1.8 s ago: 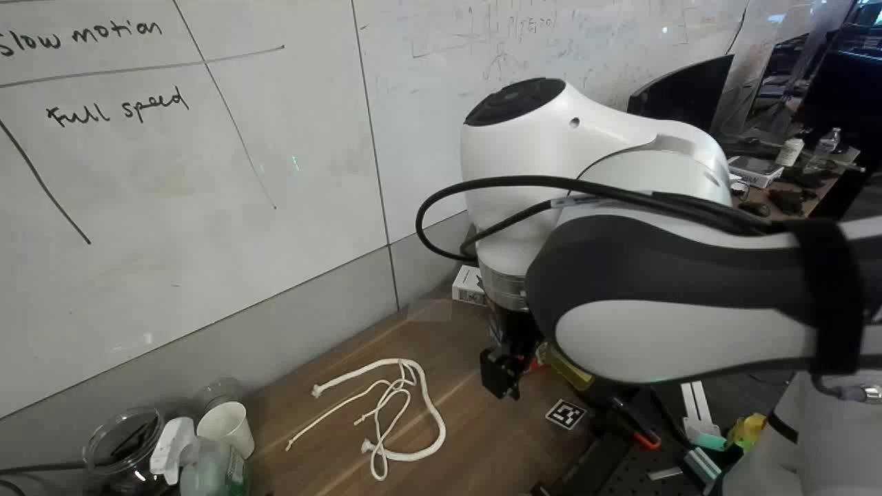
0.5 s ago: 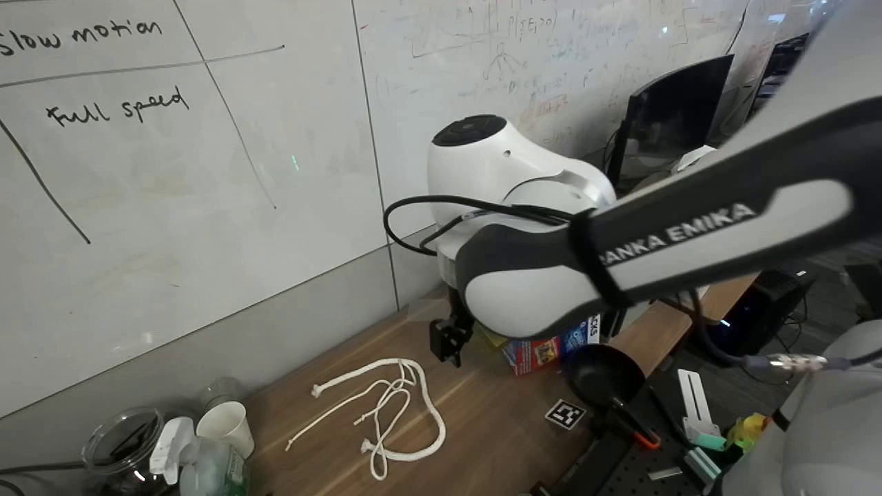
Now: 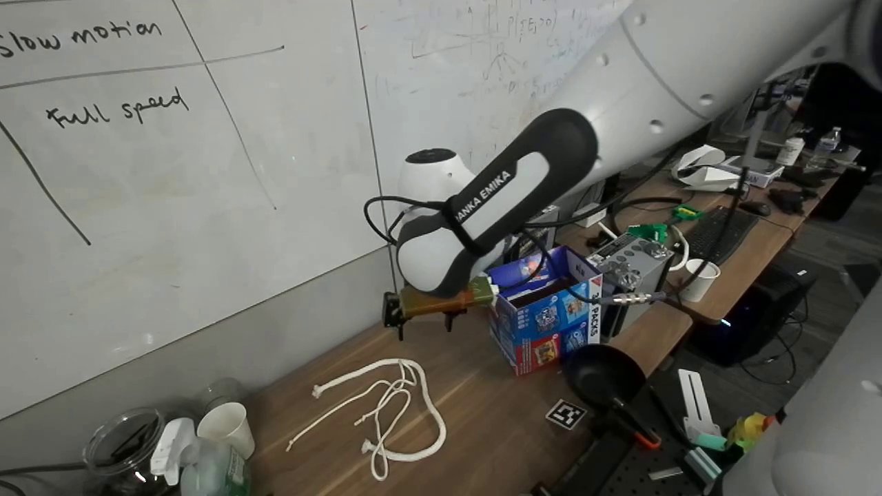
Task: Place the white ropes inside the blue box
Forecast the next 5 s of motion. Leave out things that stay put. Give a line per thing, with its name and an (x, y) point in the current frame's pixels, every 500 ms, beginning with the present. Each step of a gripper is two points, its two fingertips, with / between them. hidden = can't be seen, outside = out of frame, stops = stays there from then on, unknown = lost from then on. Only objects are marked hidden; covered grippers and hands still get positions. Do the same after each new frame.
gripper: (445, 327)/(402, 336) (402, 343)/(363, 338) (379, 367)/(349, 353) (367, 386)/(338, 371) (380, 392)/(351, 378) (401, 392)/(375, 376) (399, 398)/(375, 381) (399, 400)/(377, 378) (407, 397)/(389, 373) stops

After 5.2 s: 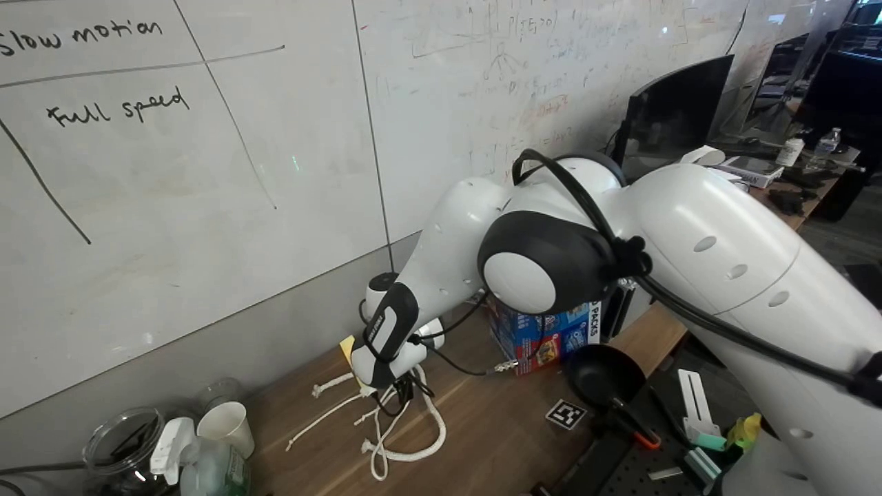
thin white rope: (372, 413) (372, 413) (372, 413) (387, 397) (401, 381) (417, 363) (452, 303) (480, 262) (518, 231) (541, 224) (535, 244)
gripper: (404, 401)/(389, 375) (405, 403)/(390, 377) (403, 402)/(390, 381) (397, 394)/(393, 388) (416, 375)/(415, 374) (440, 320)/(439, 319) (455, 262)/(454, 261) (490, 204)/(489, 202) (531, 176)/(529, 175) (556, 169)/(554, 168) (547, 194)/(545, 193)

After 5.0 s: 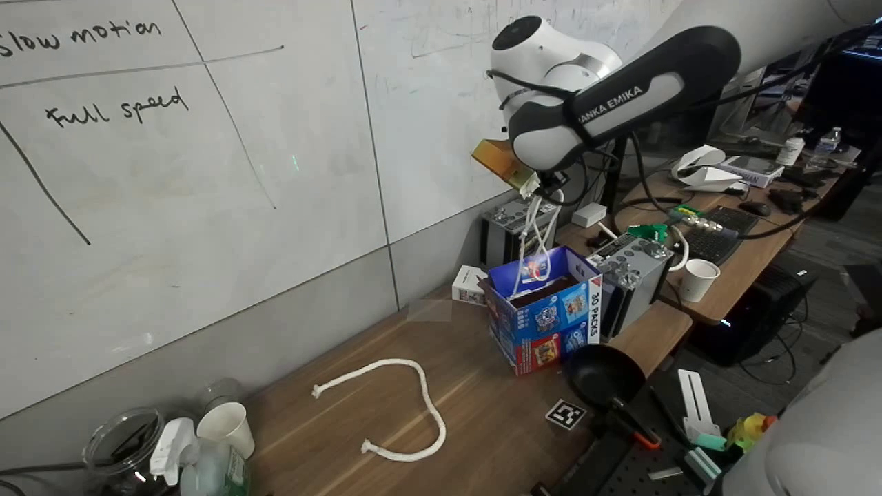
thin white rope: (535, 244) (535, 262) (530, 273) (531, 281) hidden hidden hidden hidden hidden hidden hidden
gripper: (547, 194)/(545, 193) (540, 221)/(538, 220) (535, 239)/(534, 238) (536, 253)/(534, 252) (543, 262)/(526, 256) (526, 261)/(487, 255) (469, 277)/(431, 282) (461, 319)/(429, 332) (447, 342)/(418, 357) (442, 355)/(413, 371) (440, 361)/(411, 376)

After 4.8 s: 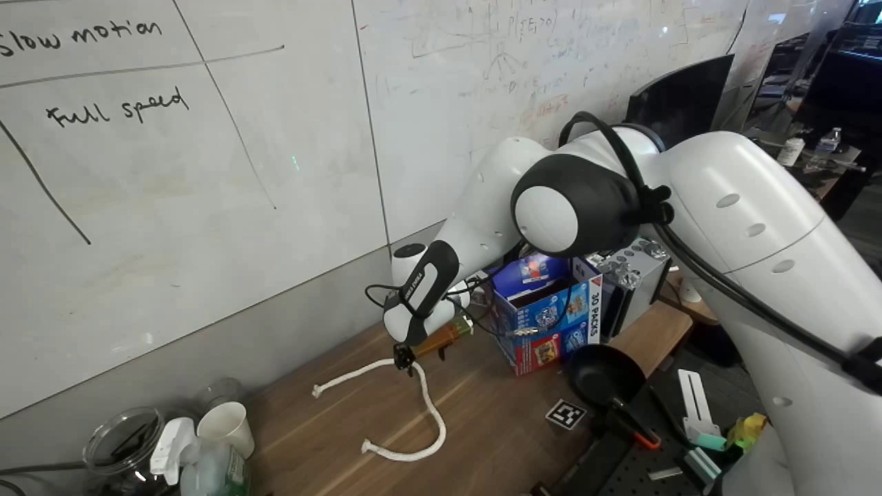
thick white rope: (393, 408) (393, 408) (393, 408) (395, 402) (407, 376) (419, 349) (432, 315) (451, 261) (467, 211) (504, 215) (531, 217)
gripper: (441, 358)/(412, 373) (440, 365)/(411, 380) (440, 366)/(411, 380) (438, 370)/(415, 380) (429, 371)/(423, 374) (434, 335)/(430, 337) (442, 272)/(438, 273) (458, 214)/(454, 215) (469, 155)/(464, 157) (497, 158)/(494, 161) (526, 160)/(523, 163)

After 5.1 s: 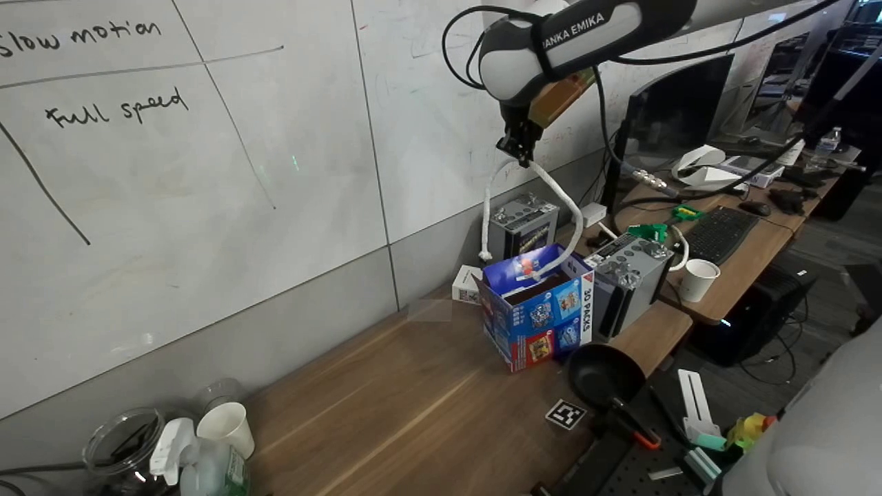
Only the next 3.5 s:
thick white rope: (535, 218) (553, 219) (550, 225) (544, 236) (536, 252) hidden hidden hidden
gripper: (529, 160)/(526, 163) (546, 164)/(544, 167) (540, 173)/(539, 176) (538, 183)/(536, 186) (536, 187)/(532, 197) (545, 182)/(533, 203) (568, 216)/(540, 233) (565, 254)/(528, 272)

